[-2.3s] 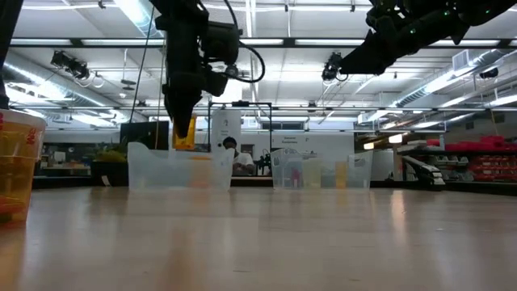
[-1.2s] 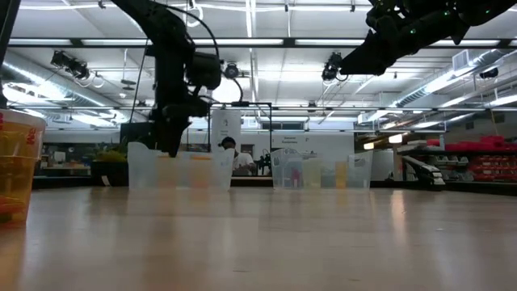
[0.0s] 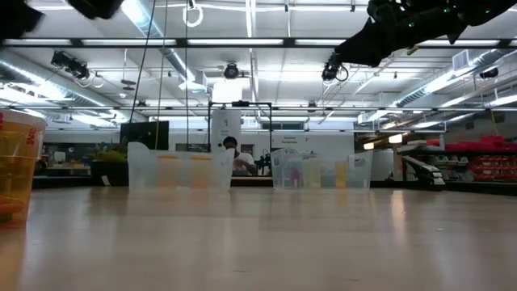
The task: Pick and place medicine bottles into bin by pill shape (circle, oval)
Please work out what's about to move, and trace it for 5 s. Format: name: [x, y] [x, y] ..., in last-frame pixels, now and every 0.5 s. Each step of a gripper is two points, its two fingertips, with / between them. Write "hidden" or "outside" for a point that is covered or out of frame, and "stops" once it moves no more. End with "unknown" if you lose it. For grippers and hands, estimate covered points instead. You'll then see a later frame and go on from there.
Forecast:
amber pill bottle: hidden hidden hidden hidden hidden [112, 116] [173, 132] [171, 131] [167, 149] [165, 165] [164, 171]
robot's left gripper: outside/[8, 5] outside outside outside outside [106, 115]/[112, 118] [168, 130]/[173, 134] [166, 130]/[173, 133] [163, 145]/[171, 147] [156, 155]/[167, 158] [173, 131]/[185, 131]

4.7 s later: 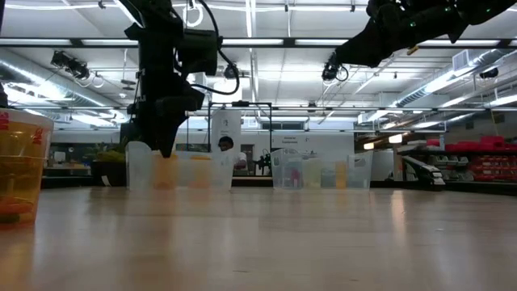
amber pill bottle: [8, 168] [8, 168] [8, 168] [8, 168] [36, 162] [106, 148] [177, 134] [213, 135] [206, 135] [202, 135] [200, 149]
robot's left gripper: [155, 154]/[167, 157] [196, 120]/[208, 111] [80, 108]/[86, 99] outside outside outside/[1, 183] [157, 156]/[166, 146] [213, 148]/[220, 143] [204, 143]/[211, 134] [201, 144]/[208, 139] [200, 151]/[206, 149]

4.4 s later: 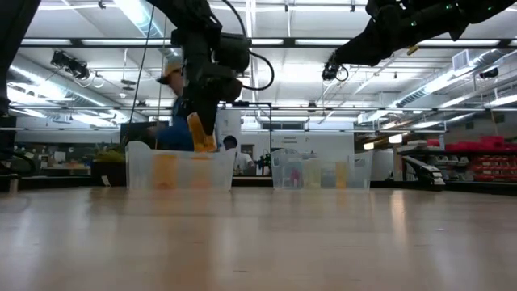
amber pill bottle: [202, 133] [201, 146] [199, 159] [200, 170] stops
robot's left gripper: [201, 141]/[209, 135] [200, 148]/[207, 145] [197, 158]/[203, 157] [197, 158]/[204, 157] [215, 123]/[221, 118] [240, 103]/[243, 98] [240, 111]/[241, 108] [215, 96]/[215, 94] [182, 81]/[183, 81] [159, 77]/[159, 77] [141, 79]/[141, 79]
robot's right gripper: [336, 53]/[335, 61] [336, 53]/[335, 61] [336, 55]/[335, 62] [336, 55]/[335, 62] [339, 60]/[336, 67] [354, 68]/[347, 77] [384, 50]/[370, 63] [386, 63]/[376, 78] [378, 74]/[378, 82] [377, 78]/[379, 85] [377, 79]/[379, 86]

